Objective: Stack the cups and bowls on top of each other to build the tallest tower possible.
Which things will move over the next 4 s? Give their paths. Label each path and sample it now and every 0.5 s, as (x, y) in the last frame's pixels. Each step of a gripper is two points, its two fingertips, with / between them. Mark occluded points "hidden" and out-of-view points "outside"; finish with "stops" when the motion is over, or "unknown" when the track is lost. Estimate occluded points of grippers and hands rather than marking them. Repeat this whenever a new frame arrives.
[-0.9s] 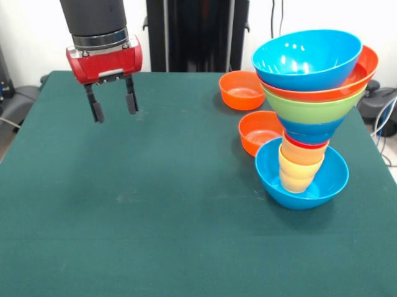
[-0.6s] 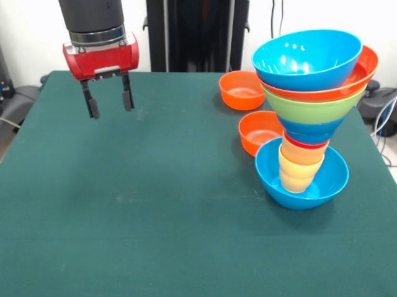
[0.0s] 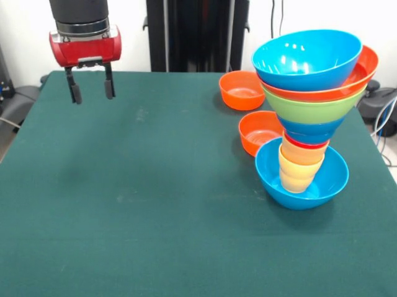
gripper: (110, 97)/(86, 100) (116, 94)/(93, 96) (132, 71)/(112, 72) (151, 51)/(131, 53) (162, 56)/(143, 58) (183, 63)/(163, 64) (220, 64)/(200, 65) (251, 64)/(231, 64) (243, 72)/(224, 72)

